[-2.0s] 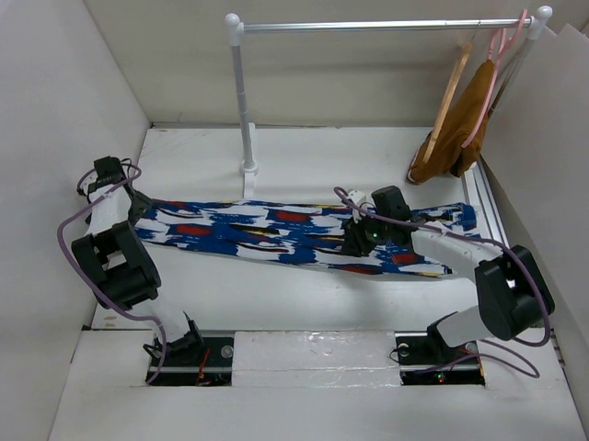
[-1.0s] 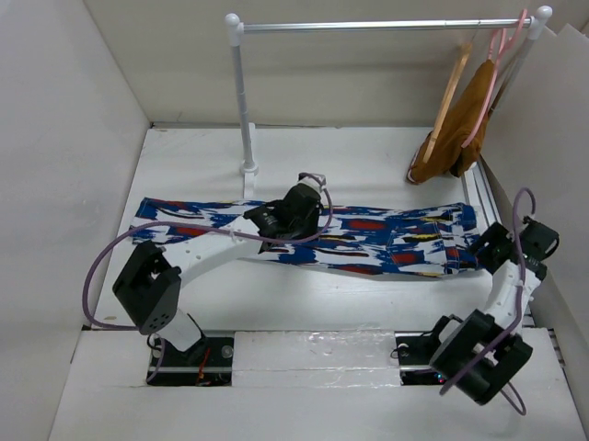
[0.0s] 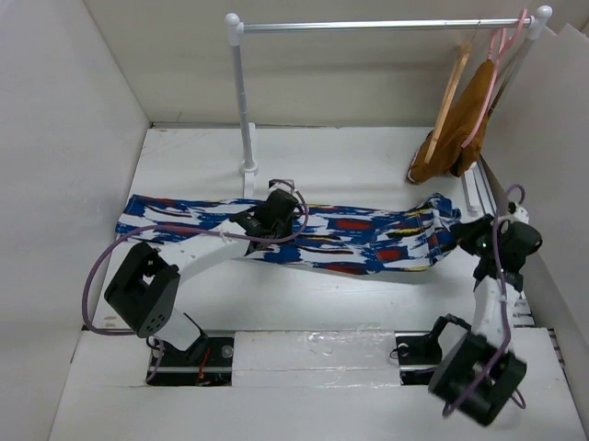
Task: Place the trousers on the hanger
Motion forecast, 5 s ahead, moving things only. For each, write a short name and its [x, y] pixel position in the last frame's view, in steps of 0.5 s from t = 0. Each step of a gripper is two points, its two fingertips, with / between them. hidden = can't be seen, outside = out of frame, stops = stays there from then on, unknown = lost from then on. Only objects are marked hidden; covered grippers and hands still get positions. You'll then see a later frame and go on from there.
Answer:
blue patterned trousers: [297, 234] [295, 227] [316, 216] [304, 215] [263, 234] [256, 242] stops
wooden hanger: [449, 99] [442, 94] [444, 87] [450, 85] [454, 97] [457, 101] [459, 101] [457, 99] [448, 97] stops
robot's left gripper: [288, 235]/[290, 235] [294, 259]/[296, 260] [326, 260]/[328, 260] [273, 207]/[282, 205] [136, 102]/[150, 90] [170, 160]/[189, 148] [205, 229]/[217, 219] [215, 211]/[217, 209] [304, 185]/[316, 185] [302, 204]/[320, 205] [302, 204]/[319, 204]
robot's right gripper: [452, 225]/[452, 225] [406, 172]/[406, 172] [426, 129]/[426, 129] [359, 120]/[359, 120] [199, 174]/[205, 168] [241, 239]/[248, 232] [323, 260]/[323, 260] [323, 252]/[331, 246] [427, 73]/[444, 68] [440, 93]/[465, 95] [424, 106]/[434, 109]

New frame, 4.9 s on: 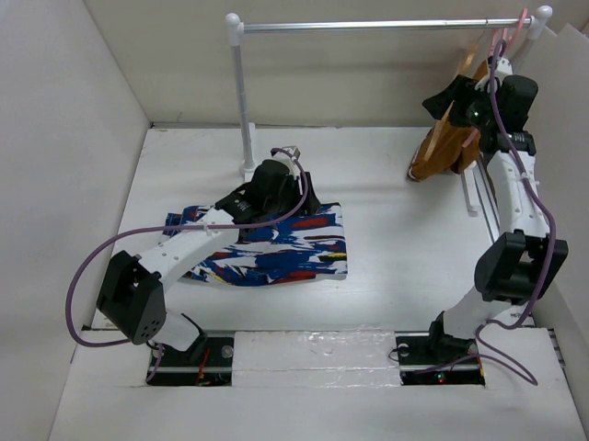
blue patterned trousers: [260, 244] [260, 244] [260, 244] [260, 244] [260, 244] [260, 244] [260, 244] [260, 244] [262, 244] [310, 238] [320, 243]
wooden hanger: [453, 99] [446, 95] [428, 109] [394, 141] [369, 170] [356, 203] [353, 237] [349, 241] [346, 239] [323, 238] [311, 238]
robot's left gripper: [302, 204]/[320, 205] [307, 183]/[327, 184] [329, 138]/[354, 143] [346, 142]/[371, 145] [345, 147]/[368, 146] [349, 172]/[355, 171] [347, 220]/[350, 219] [335, 220]/[338, 219] [333, 219]/[336, 218] [308, 214]/[311, 213] [304, 214]/[308, 213]
robot's right gripper: [425, 101]/[442, 106] [424, 103]/[428, 105] [412, 115]/[417, 115] [369, 169]/[373, 169] [349, 193]/[353, 192] [350, 222]/[365, 217] [369, 227]/[369, 227] [342, 239]/[349, 236] [336, 240]/[336, 240] [393, 218]/[393, 218] [399, 231]/[399, 231]

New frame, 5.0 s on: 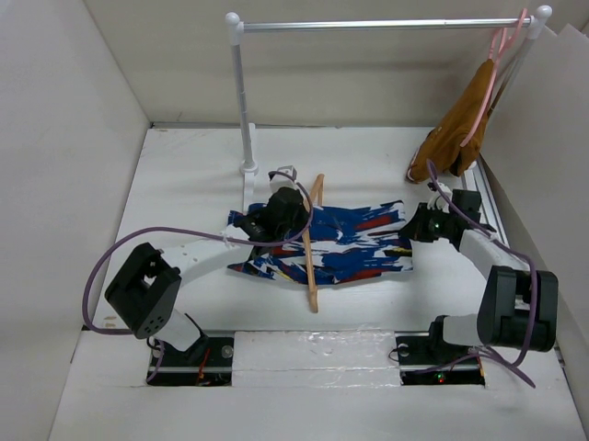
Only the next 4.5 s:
blue patterned trousers: [320, 243] [316, 243] [317, 230] [320, 221] [324, 213] [326, 206] [342, 182] [360, 157] [377, 133] [396, 138]
wooden hanger: [311, 238] [311, 242] [316, 216] [319, 202] [322, 189] [325, 178] [345, 149] [365, 118] [387, 89] [396, 95]
robot's left gripper: [304, 214]/[308, 213] [307, 216]/[311, 216] [312, 186]/[316, 186] [314, 159]/[318, 159] [317, 150]/[321, 151] [313, 123]/[341, 123] [277, 90]/[319, 89] [277, 161]/[314, 163] [281, 175]/[316, 177] [282, 181]/[318, 182]
robot's right gripper: [399, 232]/[399, 232] [391, 233]/[391, 233] [370, 209]/[389, 203] [307, 200]/[325, 187] [293, 210]/[297, 207] [299, 200]/[302, 200] [315, 137]/[317, 138] [347, 88]/[348, 90] [360, 94]/[361, 96] [381, 88]/[394, 98]

